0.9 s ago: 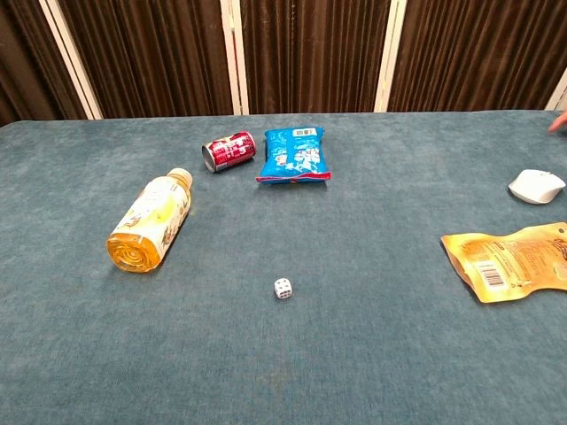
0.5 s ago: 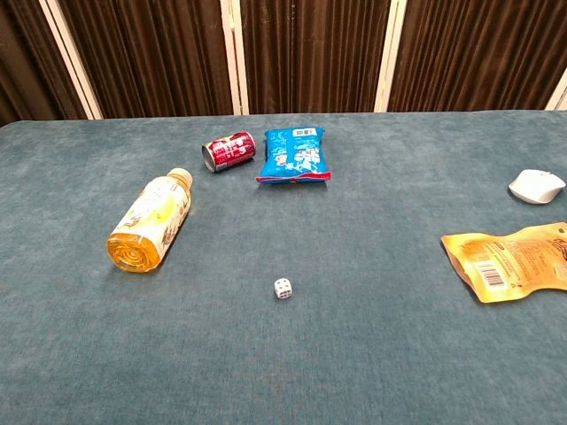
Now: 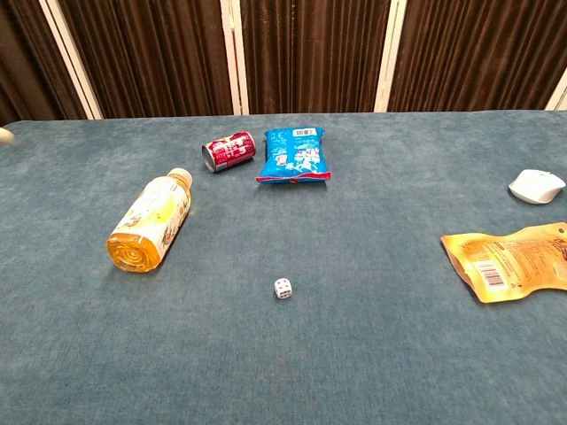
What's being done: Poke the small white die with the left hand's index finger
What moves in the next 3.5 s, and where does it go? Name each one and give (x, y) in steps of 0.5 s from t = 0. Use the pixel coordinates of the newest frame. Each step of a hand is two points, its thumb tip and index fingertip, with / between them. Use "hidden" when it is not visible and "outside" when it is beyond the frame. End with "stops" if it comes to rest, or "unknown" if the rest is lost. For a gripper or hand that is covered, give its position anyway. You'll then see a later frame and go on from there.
small white die: (283, 289) (283, 289) (283, 289) (283, 289) (283, 289) (279, 289) (273, 291) (270, 292)
left robot hand: (0, 190)/(13, 138) (84, 253)/(149, 209) (182, 288)/(252, 251) (221, 309)/(283, 278) (222, 316)/(286, 285) (209, 326)/(276, 289) (174, 308)/(246, 268) (64, 237)/(112, 191)

